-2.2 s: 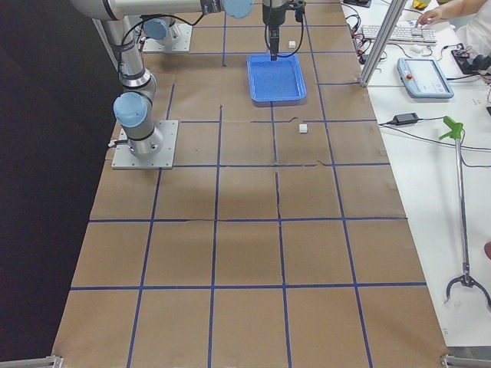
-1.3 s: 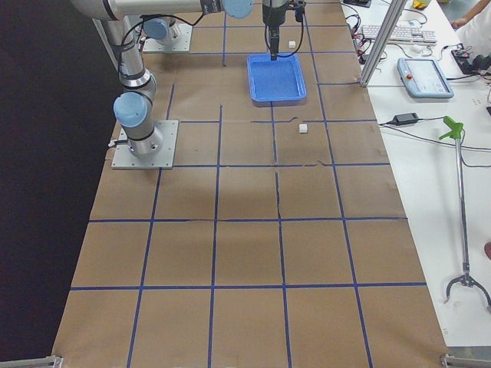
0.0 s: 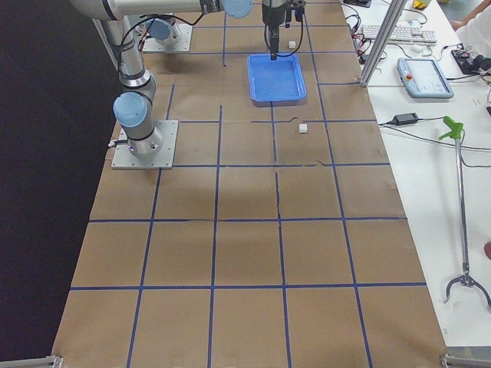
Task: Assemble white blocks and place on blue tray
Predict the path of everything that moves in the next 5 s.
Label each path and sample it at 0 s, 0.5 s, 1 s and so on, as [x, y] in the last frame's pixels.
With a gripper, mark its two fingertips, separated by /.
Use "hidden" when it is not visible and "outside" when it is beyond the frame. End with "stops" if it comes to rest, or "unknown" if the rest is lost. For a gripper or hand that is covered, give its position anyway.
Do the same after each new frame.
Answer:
white block: [292, 44] [292, 44] [292, 44] hidden hidden hidden [277, 58] [275, 64] [274, 70] [272, 75] [272, 76]
robot's left gripper: [286, 18]/[287, 28] [288, 36]/[289, 45] [289, 41]/[289, 50] [291, 43]/[291, 49] [293, 38]/[292, 42] [289, 41]/[285, 45] [280, 58]/[274, 59] [274, 66]/[268, 67] [276, 71]/[270, 72] [275, 76]/[269, 76] [279, 72]/[265, 74]
robot's right gripper: [273, 45]/[274, 60] [273, 45]/[274, 60] [272, 46]/[278, 60] [271, 55]/[290, 64] [277, 70]/[301, 72] [291, 85]/[313, 84] [297, 101]/[319, 102] [299, 118]/[319, 118] [294, 125]/[313, 124] [291, 128]/[309, 127] [295, 128]/[306, 128]

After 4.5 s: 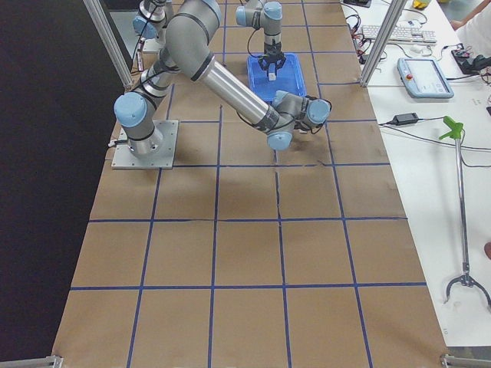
white block: hidden [303, 128] [305, 124] [308, 119] [301, 102] [292, 87] [283, 80] [277, 85] [275, 83] stops
robot's left gripper: [275, 76]/[269, 76] [279, 71]/[265, 72] [270, 42]/[253, 44] [265, 13]/[251, 19] outside/[262, 5] outside outside outside stops
robot's right gripper: [291, 128]/[309, 127] [296, 128]/[306, 128] [299, 127]/[306, 127] [304, 119]/[312, 119] [298, 102]/[306, 102] [289, 81]/[297, 81] [279, 79]/[286, 79] [274, 84]/[281, 84] [272, 82]/[278, 82] stops

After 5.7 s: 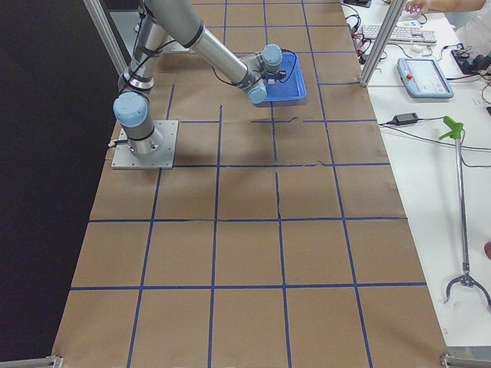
robot's right gripper: [268, 80]/[275, 80] [268, 80]/[274, 80] [268, 80]/[274, 80] [268, 80]/[274, 80] [268, 79]/[275, 79] [268, 80]/[275, 80] [267, 80]/[275, 80] [267, 79]/[276, 79] [268, 74]/[284, 75] [271, 72]/[289, 75] [271, 74]/[288, 81]

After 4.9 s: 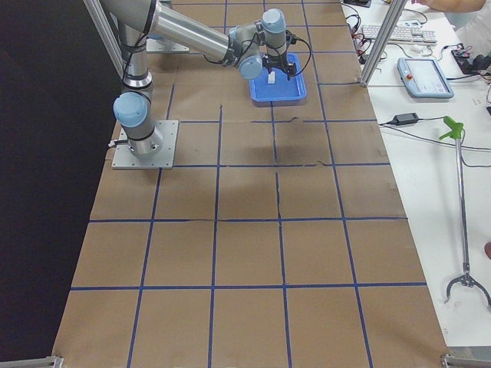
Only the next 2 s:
robot's right gripper: [271, 73]/[288, 80] [271, 73]/[283, 85] [267, 60]/[273, 75] [265, 48]/[268, 63] [265, 45]/[267, 61]

